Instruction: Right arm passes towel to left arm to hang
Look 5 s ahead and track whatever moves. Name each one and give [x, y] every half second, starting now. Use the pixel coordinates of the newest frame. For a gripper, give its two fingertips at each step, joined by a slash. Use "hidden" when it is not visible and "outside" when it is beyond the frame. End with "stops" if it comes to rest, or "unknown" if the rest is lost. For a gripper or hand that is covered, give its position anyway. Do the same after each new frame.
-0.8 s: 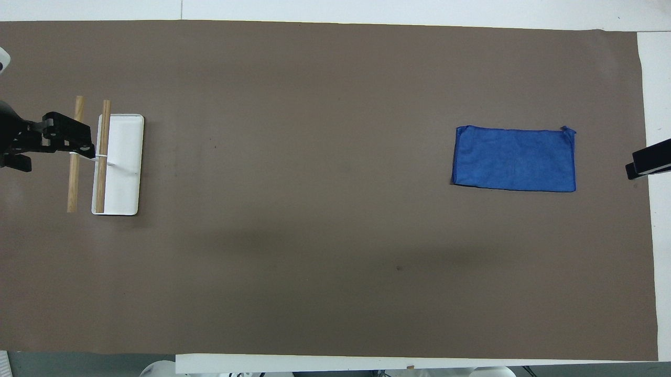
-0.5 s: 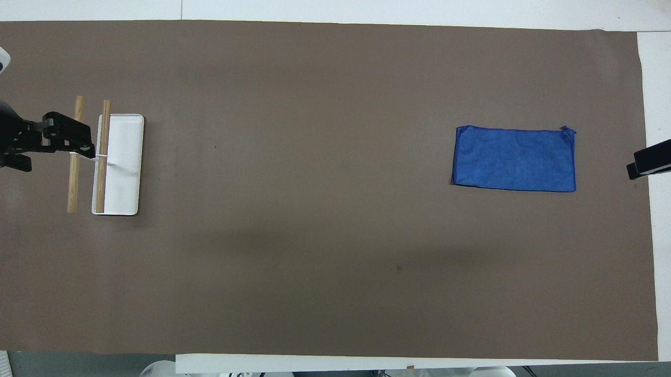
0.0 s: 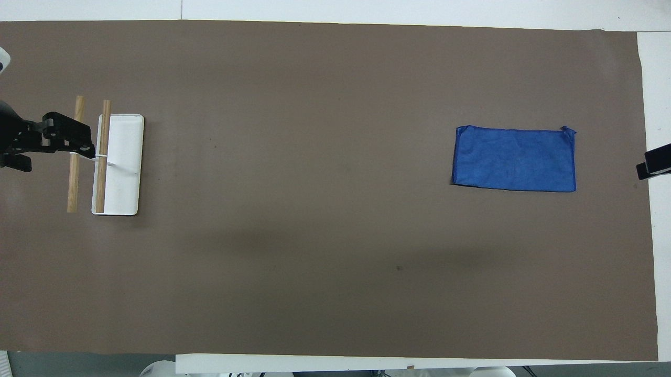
blue towel: [515, 159] [515, 159] [515, 159] [515, 159] [511, 156] [491, 148] [411, 159] [343, 174] [291, 186] [280, 188] [281, 188]
robot's left gripper: [87, 151]/[28, 164] [87, 151]/[28, 164] [87, 151]/[28, 164] [87, 150]/[28, 163] [85, 154]/[25, 162] [58, 155]/outside [80, 132]/[26, 153] [205, 117]/[172, 153] [258, 131]/[235, 169] [264, 153]/[239, 188] [260, 169]/[251, 183]
robot's right gripper: outside/[646, 173] [592, 131]/[543, 138] [541, 144]/[504, 149] [525, 151]/[495, 156] [513, 153]/[507, 154] [496, 140]/[495, 140] [409, 146]/[408, 145] [329, 160]/[328, 158] [301, 169]/[300, 168] stops

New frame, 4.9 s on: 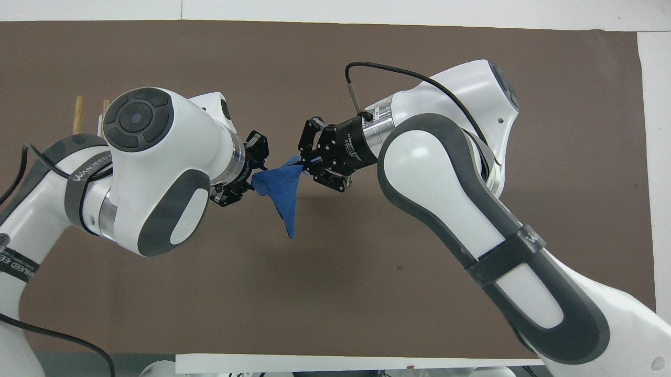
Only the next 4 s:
blue towel: [281, 188] [278, 187] [209, 158] [174, 151] [106, 147] [74, 154] [88, 159] [99, 160] [99, 160]
robot's left gripper: [260, 165]/[248, 186] [252, 172]/[251, 173] [203, 145]/[203, 145] [126, 124]/[125, 125] [31, 126]/[30, 127] outside outside outside [1, 137]/outside
robot's right gripper: [296, 171]/[295, 170] [296, 170]/[295, 168] [299, 181]/[285, 155] [386, 162]/[348, 135] [580, 143]/[526, 143] outside/[639, 164] outside/[631, 167] outside/[629, 176] outside/[633, 178]

